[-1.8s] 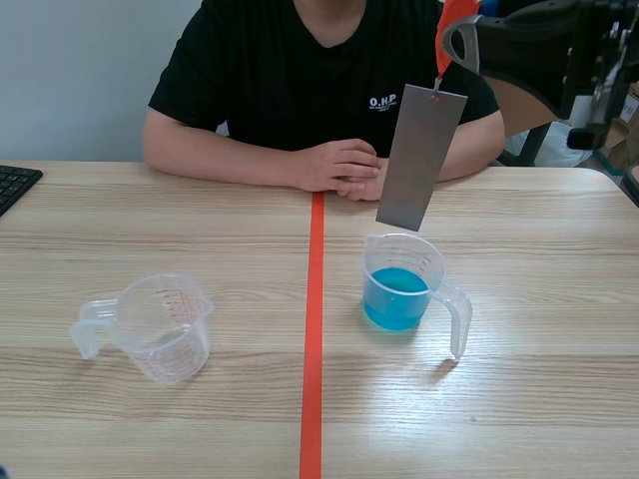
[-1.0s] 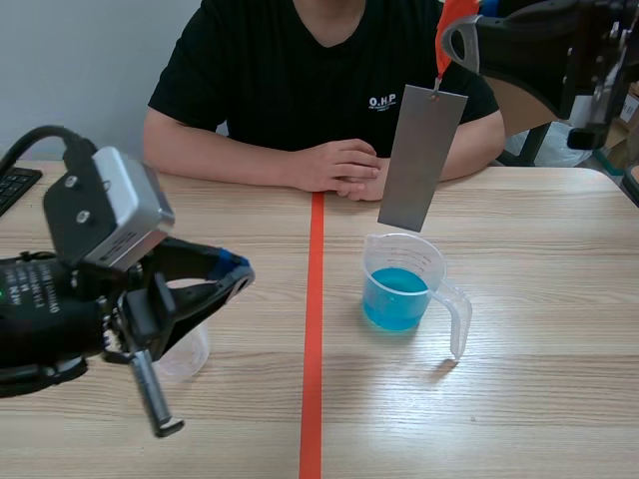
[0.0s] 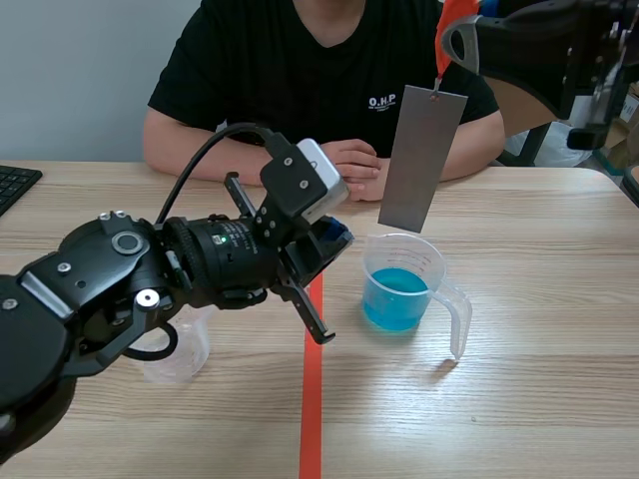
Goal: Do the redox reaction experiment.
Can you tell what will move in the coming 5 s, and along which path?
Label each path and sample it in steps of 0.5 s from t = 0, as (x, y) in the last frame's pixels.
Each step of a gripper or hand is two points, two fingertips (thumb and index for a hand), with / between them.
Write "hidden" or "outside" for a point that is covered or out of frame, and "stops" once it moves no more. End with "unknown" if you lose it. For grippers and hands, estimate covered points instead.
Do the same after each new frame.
metal plate with red tag: (421, 150) (421, 150) (421, 150) (421, 150) (421, 150) (421, 150) (421, 150) (421, 150) (417, 142) (368, 126) (256, 145)
robot's left gripper: (345, 237)/(345, 237) (349, 214)/(349, 214) (349, 216)/(349, 216) (353, 220)/(353, 220) (353, 220)/(353, 220) (332, 239)/(332, 239) (199, 275)/(199, 275) (24, 402)/(24, 402) outside outside outside
robot's right gripper: (453, 33)/(454, 31) (453, 33)/(454, 31) (453, 33)/(454, 31) (453, 33)/(454, 31) (453, 33)/(454, 31) (453, 33)/(454, 31) (453, 33)/(454, 31) (453, 33)/(454, 31) (452, 26)/(453, 24) outside outside

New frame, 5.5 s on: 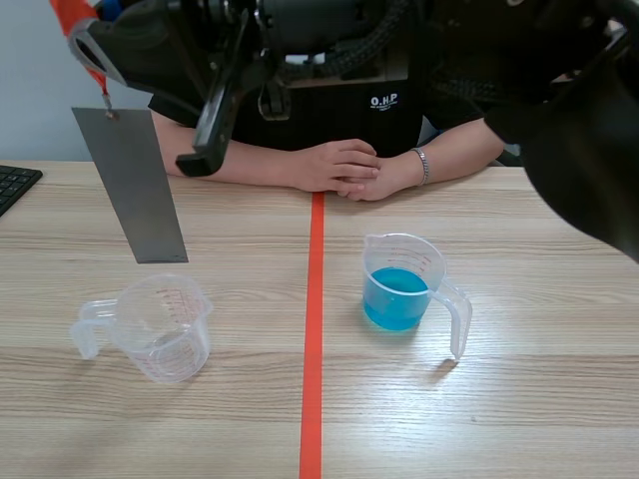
metal plate with red tag: (131, 174) (97, 219) (123, 240) (150, 261) (157, 283) (147, 305) (137, 325) (129, 335) (124, 340) stops
robot's left gripper: outside outside outside outside outside outside outside outside outside outside outside/(70, 378)
robot's right gripper: (83, 32)/(85, 29) (33, 104)/(35, 101) (59, 136)/(61, 134) (108, 178)/(109, 176) (127, 206)/(128, 204) (105, 238)/(126, 201) (39, 316)/(100, 221) outside/(55, 147) (242, 228)/(307, 139) (421, 236)/(487, 174) (442, 269)/(517, 191)

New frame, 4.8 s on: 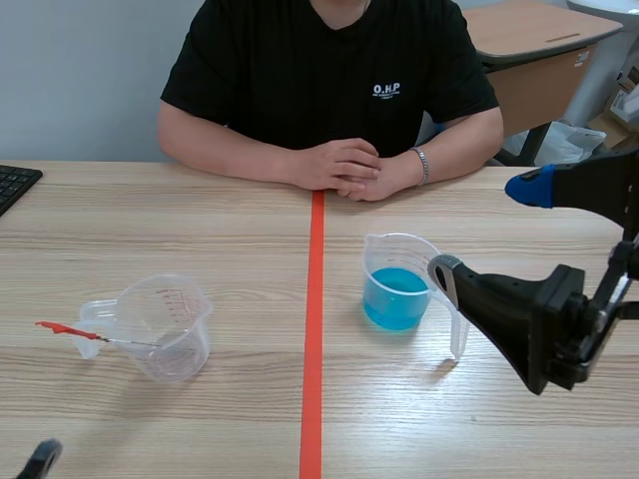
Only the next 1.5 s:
hand on the left: (356, 151)/(378, 155) (324, 152)/(342, 157) (271, 157)/(281, 162) (140, 176)/(116, 173)
robot's left gripper: outside/(45, 436) outside/(101, 315) (65, 165)/(166, 233) (116, 191)/(206, 266)
robot's right gripper: (442, 262)/(512, 190) (441, 284)/(516, 204) (441, 287)/(516, 207) (442, 290)/(516, 209)

